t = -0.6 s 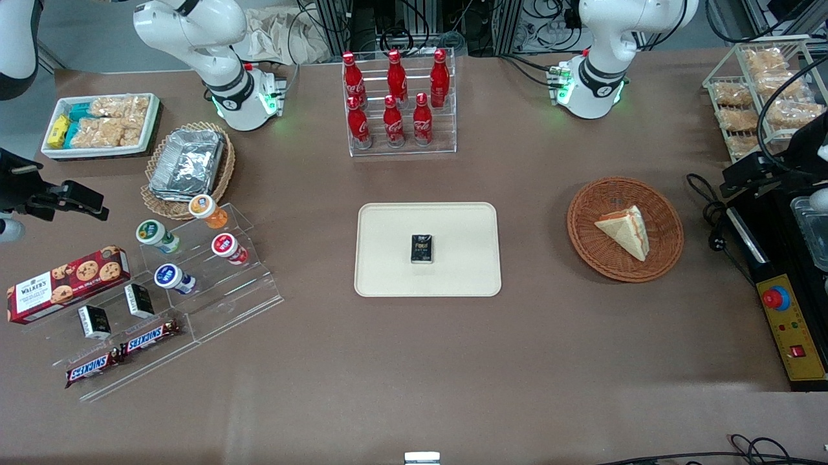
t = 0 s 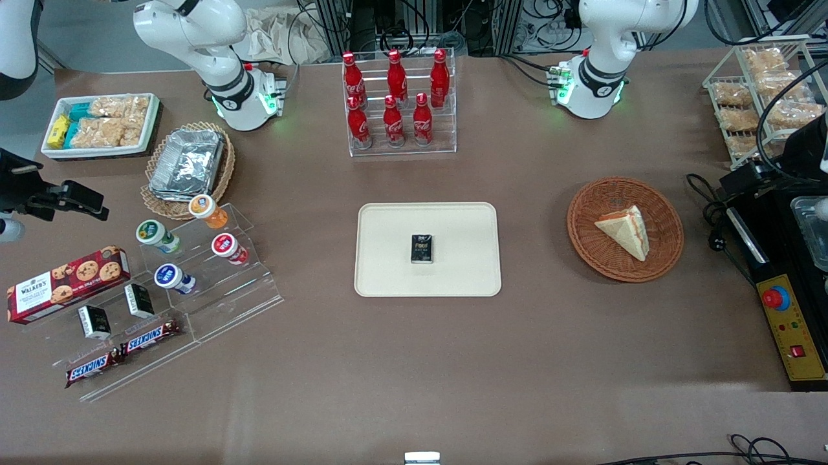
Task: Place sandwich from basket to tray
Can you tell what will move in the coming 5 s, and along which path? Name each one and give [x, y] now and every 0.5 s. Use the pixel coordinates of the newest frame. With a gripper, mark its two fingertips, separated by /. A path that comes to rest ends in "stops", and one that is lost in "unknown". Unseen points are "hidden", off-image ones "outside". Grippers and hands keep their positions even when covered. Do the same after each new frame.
triangular sandwich: [626, 231] [626, 231] [626, 231] [626, 231] [626, 231] [626, 232] [627, 233] [628, 235] [644, 230] [669, 206] [652, 171]
gripper: [722, 197]/[772, 186] [706, 215]/[741, 188] [663, 225]/[685, 195] [642, 231]/[660, 202] [632, 231]/[648, 203] [625, 229]/[640, 201] [621, 234]/[636, 207] [623, 234]/[630, 221] [636, 230]/[641, 223] [674, 205]/[681, 198] [649, 159]/[661, 154]

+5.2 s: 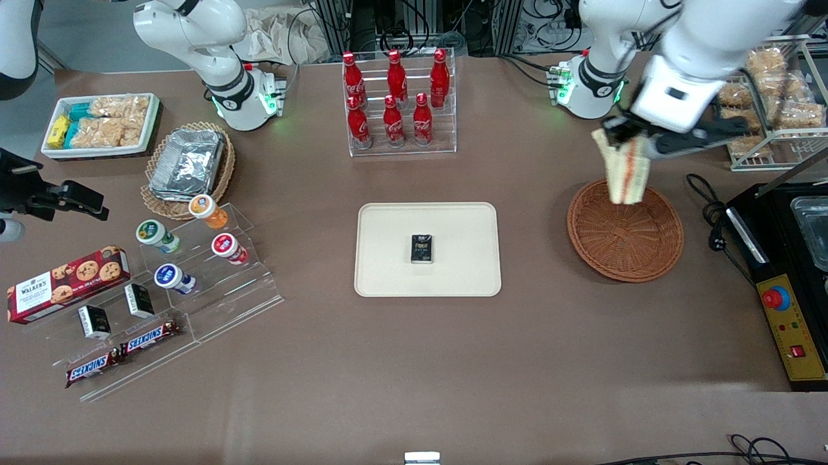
triangular sandwich: [624, 165] [530, 187] [505, 216] [485, 240] [483, 247] stops
gripper: [614, 149]/[627, 146] [528, 160]/[540, 159] [494, 200]/[505, 200] [487, 220]/[496, 220] [484, 229]/[493, 230] [479, 239]/[488, 238] [471, 242]/[497, 240] [488, 246]/[525, 241] [530, 230]/[573, 222] [605, 205]/[654, 192] [689, 177]/[743, 172]

